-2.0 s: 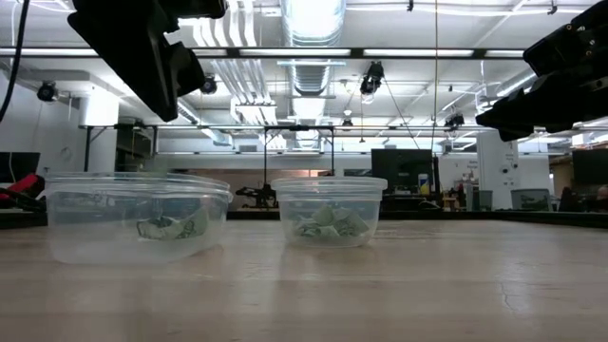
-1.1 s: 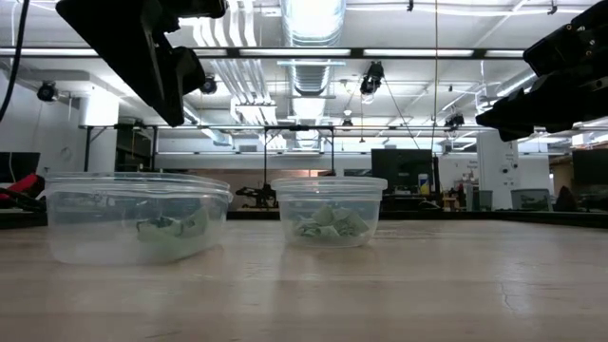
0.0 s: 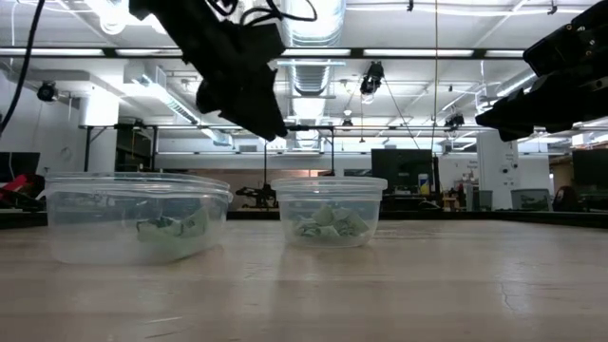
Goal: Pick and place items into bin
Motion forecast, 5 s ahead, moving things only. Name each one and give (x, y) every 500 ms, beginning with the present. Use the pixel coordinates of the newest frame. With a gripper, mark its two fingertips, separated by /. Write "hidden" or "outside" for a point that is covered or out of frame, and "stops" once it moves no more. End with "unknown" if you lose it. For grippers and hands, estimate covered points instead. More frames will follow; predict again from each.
green leaf piece: (315, 222) (315, 222) (315, 222) (315, 222) (315, 222) (315, 222) (316, 222) (316, 222) (312, 208) (308, 169) (289, 134)
robot's left gripper: (275, 129)/(284, 125) (285, 167)/(296, 165) (294, 171)/(306, 169) (297, 173)/(307, 171) (298, 188)/(309, 186) (309, 209)/(320, 208) (303, 221)/(314, 221) (308, 219)/(309, 219) (308, 207)/(308, 207) (309, 154)/(309, 154) (295, 125)/(295, 125)

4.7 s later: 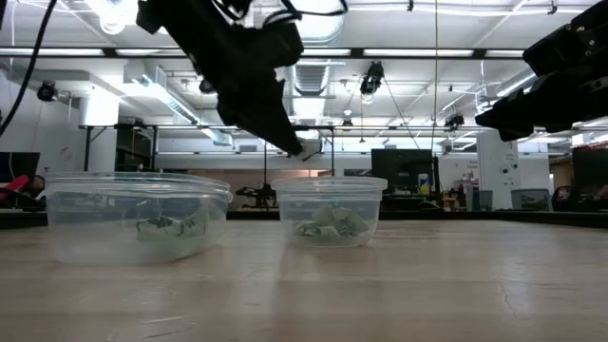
green leaf piece: (307, 149) (277, 125) (247, 100) (204, 123) (172, 153) (165, 155) (144, 219) (140, 236) stops
robot's left gripper: (302, 140)/(302, 140) (285, 106)/(285, 106) (245, 76)/(245, 76) (207, 85)/(207, 85) (165, 129)/(165, 129) (162, 136)/(162, 136) (162, 140)/(147, 131) (185, 83)/(167, 63) (262, 101)/(261, 91) (277, 90)/(278, 78) (281, 69)/(279, 57)

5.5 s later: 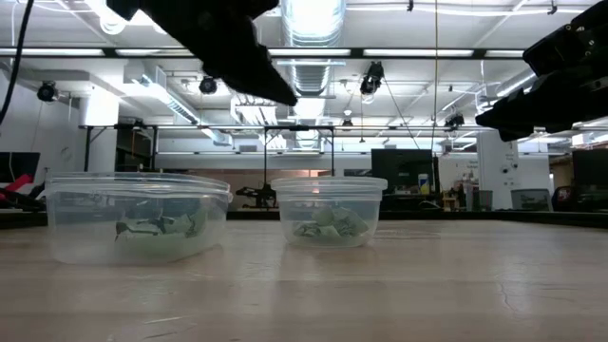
robot's left gripper: (291, 93)/(287, 87) (270, 106)/(264, 101) (226, 91)/(221, 83) (199, 91)/(193, 82) (182, 92)/(175, 82) (168, 89)/(160, 79) (147, 74)/(134, 62) (145, 64)/(131, 51) (144, 88)/(129, 79) (146, 92)/(131, 84) (148, 105)/(133, 98)

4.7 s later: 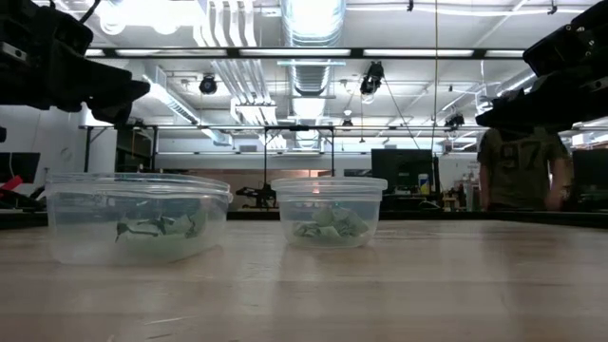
robot's left gripper: (147, 98)/(132, 90) (148, 110)/(134, 103) (149, 118)/(134, 112) stops

